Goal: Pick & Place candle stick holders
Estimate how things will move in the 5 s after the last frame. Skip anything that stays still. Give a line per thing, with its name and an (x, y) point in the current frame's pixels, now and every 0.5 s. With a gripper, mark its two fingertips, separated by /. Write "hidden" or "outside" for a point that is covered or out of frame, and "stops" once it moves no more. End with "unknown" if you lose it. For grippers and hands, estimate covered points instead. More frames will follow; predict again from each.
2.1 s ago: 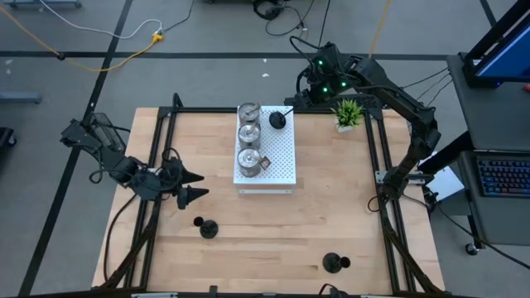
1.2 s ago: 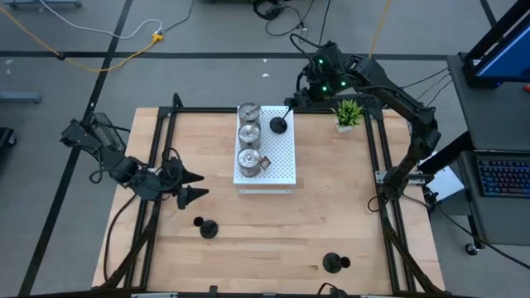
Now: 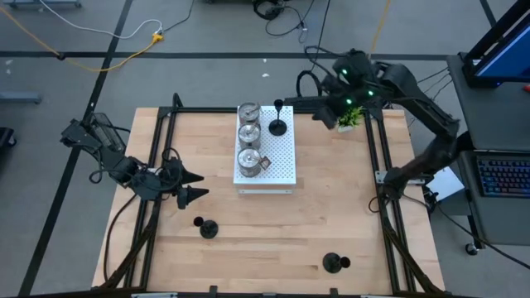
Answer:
robot's left gripper: (205, 178)/(209, 190) (207, 179)/(210, 190) (210, 175)/(209, 189) (211, 188)/(213, 202) (189, 217)/(200, 229) (176, 227)/(188, 241) (182, 232)/(194, 248) (189, 245)/(201, 260) (190, 241)/(201, 258) (188, 236)/(198, 254) (182, 236)/(193, 253)
robot's right gripper: (313, 119)/(314, 118) (330, 117)/(330, 117) (334, 134)/(334, 134) (338, 146)/(338, 146) stops

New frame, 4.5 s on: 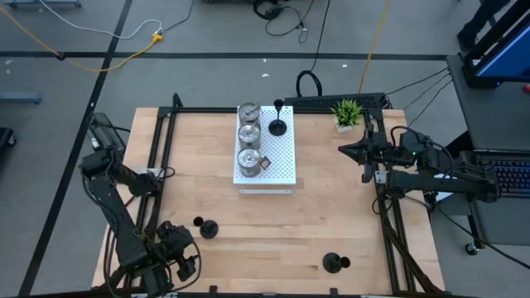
robot's left gripper: (188, 236)/(198, 254) (182, 236)/(193, 253) (183, 236)/(191, 255) (184, 235)/(192, 254) (185, 234)/(195, 252) (189, 226)/(200, 242) (195, 218)/(206, 233) (202, 212)/(213, 225) (205, 212)/(214, 224) (210, 224)/(210, 225) (219, 232)/(219, 232)

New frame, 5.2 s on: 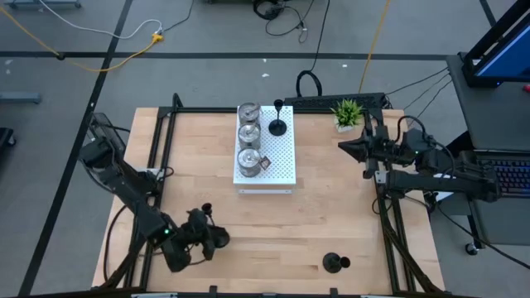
black candlestick holder: (215, 228) (234, 213) (247, 202) (255, 200) (257, 201) (256, 201) (260, 200) stops
robot's left gripper: (225, 230)/(225, 230) (247, 216)/(247, 216) (257, 206)/(257, 206) (266, 205)/(266, 205) (267, 206)/(267, 206) (266, 206)/(266, 206) (268, 202)/(268, 202) (272, 205)/(272, 205) stops
robot's right gripper: (337, 145)/(337, 145) (319, 165)/(319, 165) (303, 189)/(302, 186) (281, 199)/(277, 191) (261, 198)/(258, 186) (256, 198)/(253, 186) (256, 198)/(253, 186) (256, 198)/(253, 187) (256, 198)/(253, 188) (255, 193)/(255, 192) (255, 192)/(255, 192)

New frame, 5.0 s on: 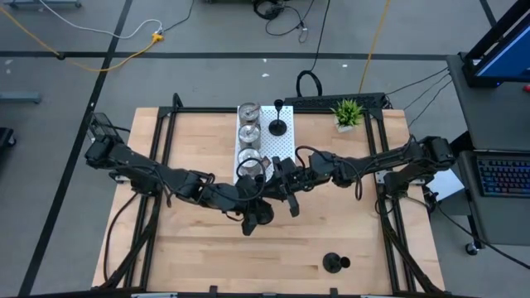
black candlestick holder: (263, 201) (262, 204) (260, 204) (263, 200) (281, 173) (289, 145) (283, 139) (280, 134) stops
robot's left gripper: (271, 206)/(272, 208) (269, 210)/(271, 219) (262, 213)/(265, 224) (256, 213)/(258, 223) (248, 209)/(249, 221) (235, 196)/(237, 208) (231, 193)/(232, 205) stops
robot's right gripper: (255, 192)/(255, 192) (256, 193)/(255, 193) (256, 193)/(256, 193) (256, 193)/(256, 192) (281, 161)/(281, 161) (284, 137)/(285, 136) (277, 131)/(277, 131) stops

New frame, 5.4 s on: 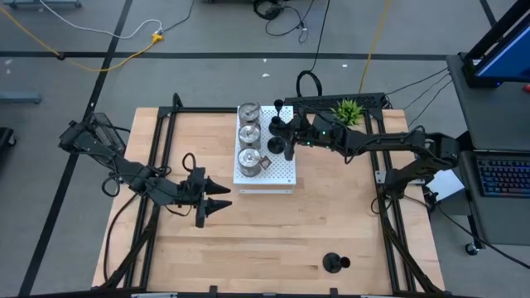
robot's left gripper: (231, 191)/(232, 202) (231, 192)/(232, 203) (231, 192)/(232, 203) (231, 193)/(232, 205) (231, 194)/(231, 207) (216, 193)/(215, 205) (207, 187)/(205, 197) stops
robot's right gripper: (271, 130)/(271, 129) (272, 130)/(273, 130) (273, 131)/(273, 130) (273, 135)/(276, 129) (291, 144)/(295, 134) (308, 172)/(310, 162) (328, 200)/(329, 191) (341, 212)/(343, 204) (340, 217)/(340, 209) (349, 243)/(346, 234) (348, 243)/(347, 235)

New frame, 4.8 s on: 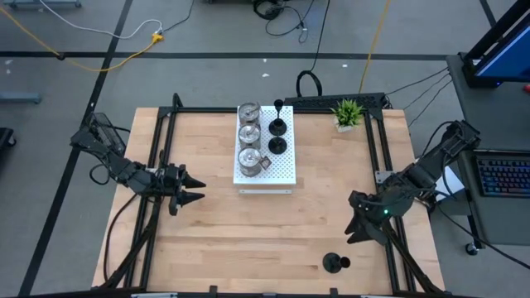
robot's right gripper: (349, 243)/(347, 235) (348, 243)/(346, 235) (347, 242)/(343, 232) (350, 261)/(347, 249) (347, 264)/(346, 252) (345, 260)/(345, 248) (345, 257)/(345, 244) (342, 263)/(340, 251) (342, 265)/(339, 252) (346, 267)/(344, 254) (344, 262)/(341, 250)

